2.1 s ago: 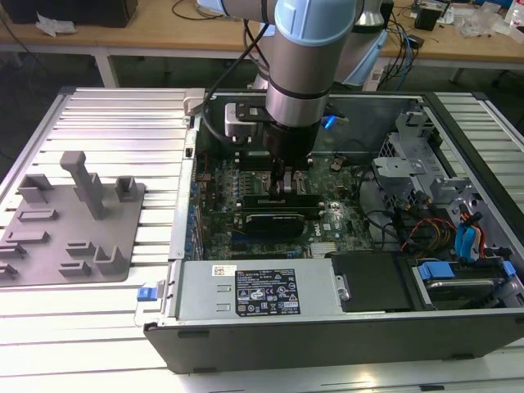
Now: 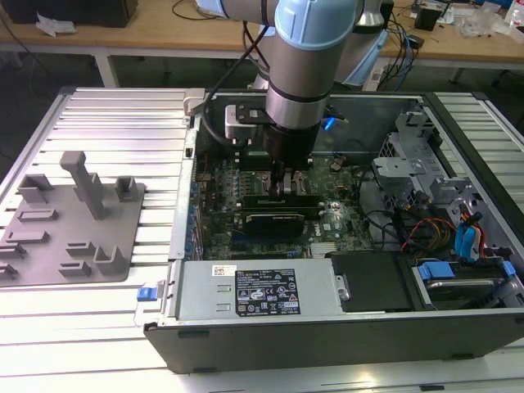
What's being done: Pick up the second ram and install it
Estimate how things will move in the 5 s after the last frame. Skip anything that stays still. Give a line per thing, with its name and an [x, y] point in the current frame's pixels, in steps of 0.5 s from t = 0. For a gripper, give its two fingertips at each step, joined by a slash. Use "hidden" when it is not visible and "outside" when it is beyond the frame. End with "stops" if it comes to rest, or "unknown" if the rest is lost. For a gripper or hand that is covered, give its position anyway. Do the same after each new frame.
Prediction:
gripper: [272, 206]/[272, 206] [272, 207]/[272, 207] [272, 208]/[272, 208] [272, 209]/[272, 209] [272, 209]/[272, 209] [272, 208]/[272, 211] [272, 202]/[273, 205] [273, 199]/[273, 202] [283, 199]/[283, 202] stops

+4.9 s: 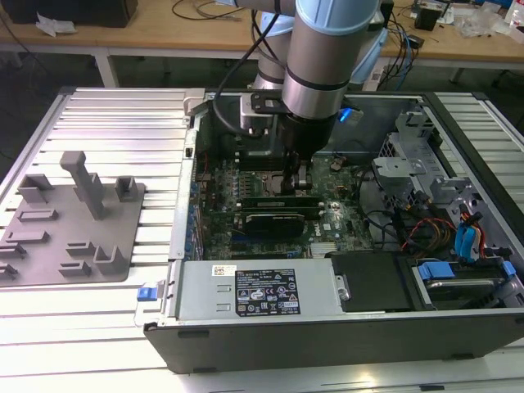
gripper: [284, 201]/[284, 201] [283, 201]/[283, 201] [283, 201]/[283, 201] [283, 201]/[283, 201] [283, 201]/[283, 201] [292, 201]/[292, 201] [307, 201]/[307, 201] [313, 202]/[313, 202] stops

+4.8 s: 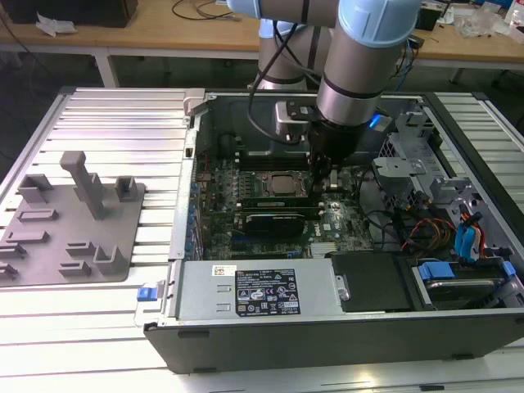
gripper: [310, 203]/[310, 203] [310, 205]/[310, 205] [310, 205]/[310, 205] [310, 206]/[310, 206] [310, 205]/[310, 205] [311, 201]/[311, 201] [309, 201]/[309, 201] [287, 201]/[287, 201] [271, 202]/[271, 202] [264, 202]/[264, 202] [262, 205]/[262, 205]

